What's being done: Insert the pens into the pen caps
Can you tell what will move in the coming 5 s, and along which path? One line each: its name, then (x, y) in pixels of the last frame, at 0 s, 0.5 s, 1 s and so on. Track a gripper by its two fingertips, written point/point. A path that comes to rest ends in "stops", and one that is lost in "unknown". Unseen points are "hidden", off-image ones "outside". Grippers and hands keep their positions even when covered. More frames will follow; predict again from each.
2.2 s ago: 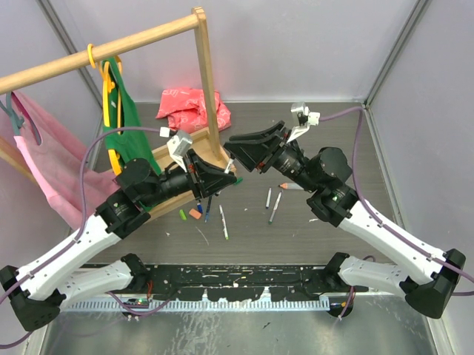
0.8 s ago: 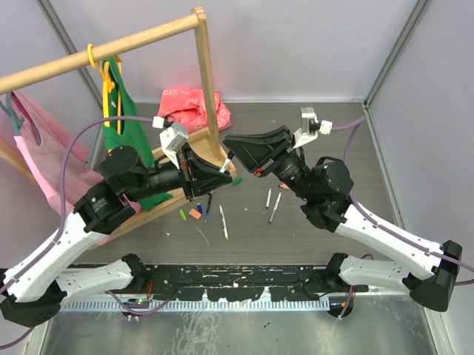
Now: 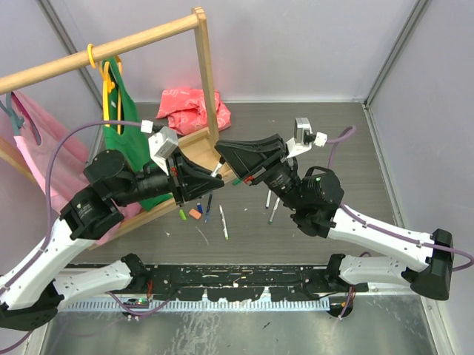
white marker with black end: (211, 177) (207, 175) (209, 170) (203, 156) (206, 162) (214, 171) (218, 174) (218, 175) (218, 179) (224, 176) (229, 164)
black pen cap: (224, 157) (219, 152) (221, 148) (211, 130) (215, 137) (227, 146) (230, 151) (229, 153) (230, 160) (236, 156) (241, 141)
robot's left gripper: (223, 174)/(224, 176) (218, 171)/(219, 173) (221, 165)/(222, 168) (213, 151)/(214, 153) (221, 162)/(221, 164) (230, 172)/(230, 175) (230, 175)/(230, 178) (230, 173)/(230, 175) (229, 181)/(229, 184) (236, 178)/(236, 181) (241, 168)/(241, 170)
robot's right gripper: (209, 150)/(210, 148) (207, 145)/(209, 143) (210, 138)/(213, 135) (216, 157)/(223, 143) (220, 157)/(230, 136) (221, 150)/(230, 127) (221, 147)/(225, 135) (219, 145)/(220, 142) (215, 158)/(216, 154) (227, 149)/(228, 146) (233, 158)/(240, 146)

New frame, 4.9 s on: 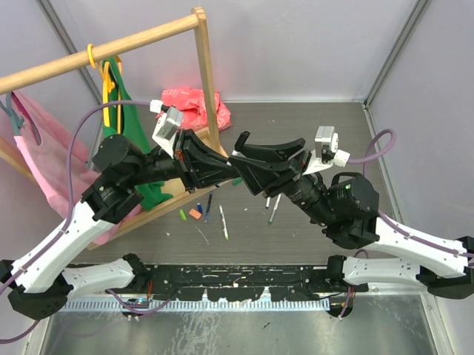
white marker with black end: (229, 164) (228, 161) (228, 161) (235, 174) (241, 190) (245, 191) (247, 190) (247, 192) stops
black pen cap: (241, 141) (240, 138) (239, 139) (242, 155) hidden hidden hidden hidden hidden hidden (252, 182)
robot's left gripper: (241, 168)/(241, 170) (238, 164)/(239, 166) (234, 162)/(235, 163) (236, 178)/(238, 179) (242, 197)/(244, 198) (246, 197)/(248, 197) (247, 196)/(249, 197) (245, 197)/(247, 198) (244, 197)/(248, 198) (242, 195)/(248, 197) (233, 177)/(245, 180)
robot's right gripper: (230, 156)/(238, 145) (242, 171)/(253, 160) (253, 170)/(268, 167) (270, 182)/(289, 183) (269, 192)/(292, 195) (274, 194)/(296, 197) (276, 193)/(298, 197) (276, 194)/(299, 198) (276, 195)/(299, 199) (277, 194)/(299, 199) (273, 198)/(297, 202)

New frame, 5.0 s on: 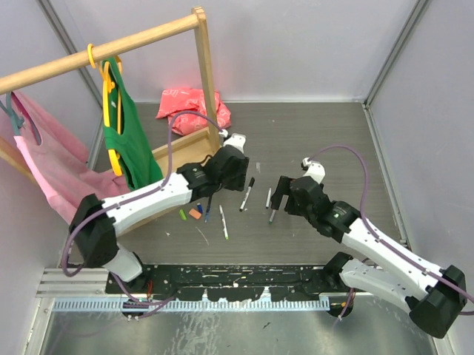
white marker with dark green end: (275, 207) (275, 207) (275, 207) (275, 207) (275, 207) (275, 207) (274, 207) (279, 190) (267, 166) (251, 157) (243, 160)
robot's left gripper: (232, 177)/(244, 180) (211, 188)/(224, 191) (197, 190)/(211, 194) (196, 192)/(210, 195) (201, 189)/(216, 193) (203, 190)/(217, 193) (203, 190)/(218, 194) (200, 182)/(219, 184) (204, 176)/(222, 180) (208, 170)/(227, 177) (219, 164)/(235, 175)
robot's right gripper: (273, 198)/(297, 202) (272, 198)/(294, 201) (274, 196)/(292, 199) (274, 199)/(289, 202) (276, 199)/(288, 202) (274, 200)/(284, 202) (277, 200)/(277, 200) (282, 180)/(282, 180) (268, 157)/(268, 157) (252, 147)/(253, 147) (244, 150)/(245, 150)

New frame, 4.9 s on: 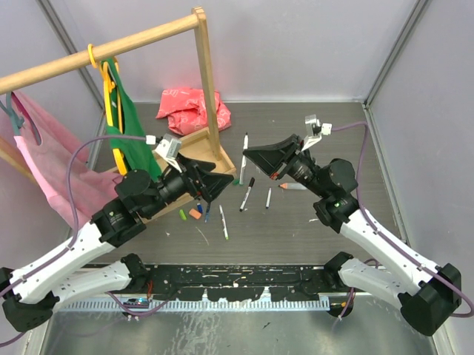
white marker with dark green end: (244, 159) (239, 164) (232, 170) (231, 171) (231, 170) (223, 170) (209, 172) (195, 175) stops
robot's left gripper: (217, 165)/(233, 175) (228, 165)/(243, 175) (235, 165)/(243, 172) (241, 169)/(243, 171) (240, 168)/(241, 169) (230, 169)/(232, 170) (210, 172)/(212, 173) (201, 174)/(203, 174) stops
robot's right gripper: (246, 149)/(246, 149) (239, 155)/(239, 154) (232, 161)/(232, 160) (231, 161)/(231, 161) (233, 161)/(235, 158) (249, 150)/(256, 148) (244, 160)/(255, 160) (232, 178)/(247, 170) (230, 183)/(247, 171) (231, 185)/(246, 174) (231, 186)/(243, 176)

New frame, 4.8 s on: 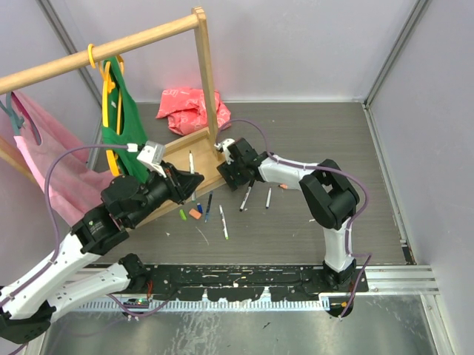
robot's right gripper: (231, 185)/(244, 175) (232, 184)/(242, 177) (232, 178)/(240, 172) (252, 175)/(263, 172) (257, 200)/(268, 198) (253, 217)/(264, 215) (249, 220)/(265, 217) (247, 215)/(263, 206) (246, 227)/(256, 212) (252, 227)/(260, 214) (253, 223)/(256, 218)

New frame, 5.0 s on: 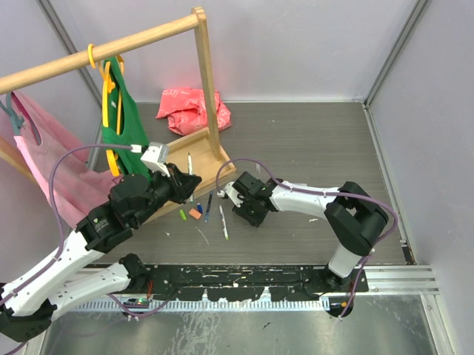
white marker with dark green end: (190, 177) (193, 177) (194, 176) (193, 176) (192, 175) (192, 175) (193, 175) (193, 175) (195, 175) (203, 176) (212, 178)
dark green pen cap: hidden hidden (259, 214) (258, 212) (257, 213) (257, 213) (256, 212) hidden (264, 143) (258, 138) (250, 131)
robot's left gripper: (198, 176)/(200, 177) (202, 175)/(204, 176) (201, 175)/(203, 176) (200, 175)/(202, 175) (199, 174)/(201, 175) (199, 174)/(201, 175) (199, 174)/(202, 175) (200, 174)/(203, 175) (201, 173)/(203, 173) (212, 179)/(214, 180) (222, 179)/(224, 181)
robot's right gripper: (253, 223)/(256, 218) (255, 219)/(257, 216) (255, 207)/(259, 206) (254, 208)/(259, 207) (252, 209)/(261, 207) (252, 212)/(261, 210) (254, 210)/(257, 209) (260, 202)/(264, 201) (260, 155)/(263, 155) (268, 130)/(271, 129) (240, 129)/(242, 127)

